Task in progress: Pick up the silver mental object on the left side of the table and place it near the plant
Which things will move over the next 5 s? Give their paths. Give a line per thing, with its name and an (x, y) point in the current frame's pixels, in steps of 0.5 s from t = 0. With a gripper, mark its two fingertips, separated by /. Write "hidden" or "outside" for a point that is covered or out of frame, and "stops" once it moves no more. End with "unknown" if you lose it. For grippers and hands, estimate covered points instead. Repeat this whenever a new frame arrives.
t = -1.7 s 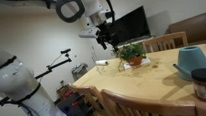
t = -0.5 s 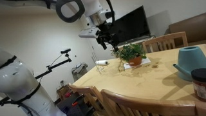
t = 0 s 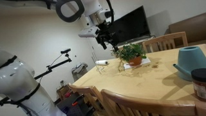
gripper: (117, 50)/(106, 49) (115, 48)/(104, 49) (109, 46)/(99, 50) (104, 45)/(95, 50) (102, 46)/(94, 51) (102, 46)/(94, 52) (98, 48)/(91, 53) (96, 46)/(92, 51) (99, 48)/(95, 53) (99, 48)/(95, 52) (98, 50)/(95, 54)

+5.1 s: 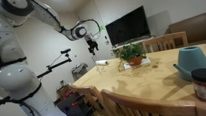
gripper: (98, 50)/(95, 55) (95, 53)/(93, 56) (93, 53)/(93, 56) (93, 54)/(93, 57) (93, 54)/(93, 57) (91, 56)/(92, 59) (90, 56)/(91, 59) (90, 56)/(91, 59) (91, 57)/(93, 60) stops

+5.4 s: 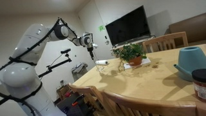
silver wire paper towel holder: (98, 63) (97, 62) (95, 61) (92, 58) (91, 58) (95, 58) (99, 58) (102, 59) (105, 60) (106, 61) (108, 62)
gripper: (92, 58)/(93, 59) (93, 59)/(93, 59) (93, 59)/(93, 59) (90, 56)/(90, 56) (89, 55)/(89, 56) (91, 56)/(91, 56) (94, 54)/(94, 54) (96, 53)/(96, 53) (100, 57)/(100, 57) (100, 57)/(99, 57) (102, 58)/(102, 58)

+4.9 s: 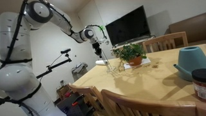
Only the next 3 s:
silver wire paper towel holder: (107, 62) (110, 62) (112, 62) stops
gripper: (101, 57)/(101, 58) (104, 58)/(104, 58) (106, 57)/(106, 58) (107, 57)/(106, 58) (107, 56)/(104, 59) (105, 54)/(101, 57) (100, 51)/(96, 55)

